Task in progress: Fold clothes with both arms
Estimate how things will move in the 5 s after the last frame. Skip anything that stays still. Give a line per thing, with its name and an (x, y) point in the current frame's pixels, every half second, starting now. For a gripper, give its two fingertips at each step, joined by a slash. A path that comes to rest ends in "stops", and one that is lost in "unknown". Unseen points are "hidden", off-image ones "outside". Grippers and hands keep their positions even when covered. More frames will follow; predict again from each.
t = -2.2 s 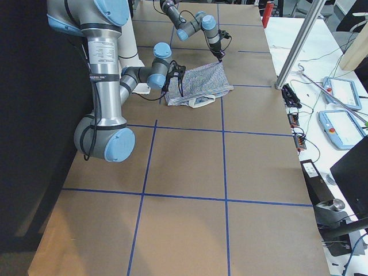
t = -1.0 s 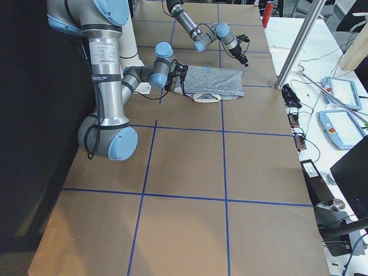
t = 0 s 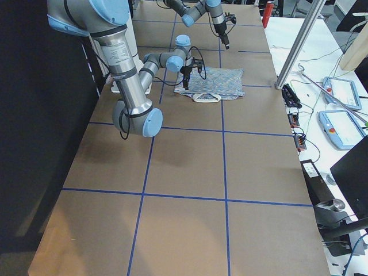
robot's left gripper: (225, 45)/(228, 51) (218, 40)/(221, 45) stops
robot's right gripper: (187, 80)/(186, 90) (189, 81)/(189, 89) (184, 85)/(185, 92) (183, 88)/(185, 95) (183, 93)/(184, 100) (181, 101)/(183, 109) (191, 91)/(193, 99) (202, 88)/(205, 95) (204, 91)/(207, 98) (206, 96)/(210, 102) (215, 106)/(219, 113)

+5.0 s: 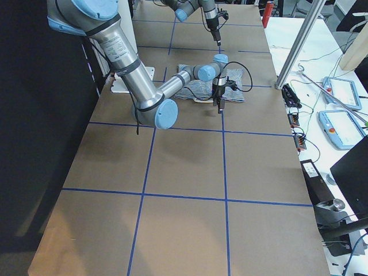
robot's left gripper: (216, 41)/(219, 46) (214, 42)/(218, 46) (199, 49)/(204, 54) (179, 61)/(185, 66) (175, 63)/(181, 69) (177, 63)/(183, 69) (178, 64)/(183, 69) (181, 67)/(181, 67) stops
robot's right gripper: (215, 106)/(220, 113) (219, 93)/(224, 101) (211, 82)/(214, 92) (200, 76)/(201, 87) (199, 75)/(199, 86) (199, 75)/(199, 86) (199, 75)/(199, 86) (199, 76)/(199, 86) (194, 74)/(193, 84) (186, 75)/(179, 83) (182, 81)/(175, 88)

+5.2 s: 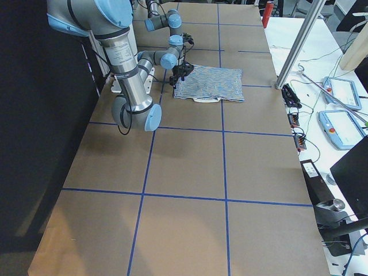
striped shirt with white collar: (209, 84) (209, 84) (209, 84) (209, 84) (209, 84) (210, 84) (210, 83) (207, 83) (203, 82) stops
robot's left gripper: (181, 65)/(181, 65) (181, 64)/(181, 65) (181, 64)/(181, 65) (181, 65)/(181, 65) (180, 65)/(181, 65) (180, 65)/(181, 65) (180, 65)/(180, 65) (178, 64)/(178, 64) (166, 61)/(166, 61) (169, 57)/(169, 57) (185, 53)/(185, 53)
robot's right gripper: (183, 82)/(176, 89) (185, 84)/(178, 92) (185, 86)/(177, 93) (184, 86)/(177, 93) (183, 88)/(178, 93) (182, 87)/(180, 90) (182, 88)/(181, 88) (179, 85)/(179, 85) (171, 83)/(171, 83) (177, 80)/(176, 81) (190, 77)/(190, 78)

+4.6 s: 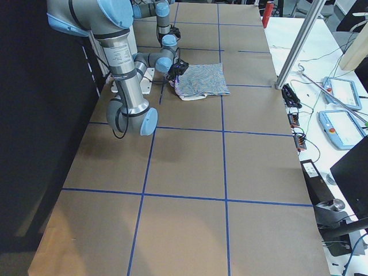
striped shirt with white collar: (201, 81) (204, 81) (207, 81) (209, 81) stops
robot's left gripper: (172, 56)/(172, 56) (186, 54)/(186, 54) (190, 55)/(191, 55) (216, 52)/(220, 55) (221, 45)/(227, 50) (217, 42)/(223, 47) (216, 41)/(222, 45) (215, 41)/(221, 45) (215, 41)/(221, 45) (217, 37)/(223, 41) (226, 20)/(228, 26)
robot's right gripper: (179, 80)/(179, 80) (192, 77)/(192, 78) (200, 76)/(200, 77) (223, 75)/(221, 78) (236, 77)/(231, 86) (225, 74)/(223, 84) (214, 76)/(216, 83) (216, 82)/(219, 88) (231, 92)/(238, 97) (244, 97)/(252, 102) (243, 116)/(251, 127)

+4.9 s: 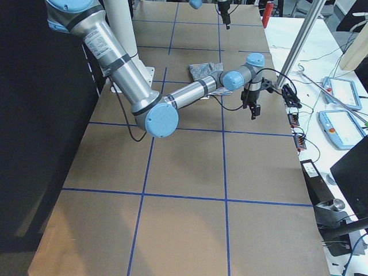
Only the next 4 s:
robot's left gripper: (224, 26)/(227, 31) (229, 3)/(228, 9) outside outside/(212, 0) outside outside stops
robot's right gripper: (245, 108)/(253, 118) (235, 147)/(244, 164) (217, 172)/(223, 193) (209, 174)/(213, 195) (210, 170)/(212, 190) (207, 171)/(209, 191) stops

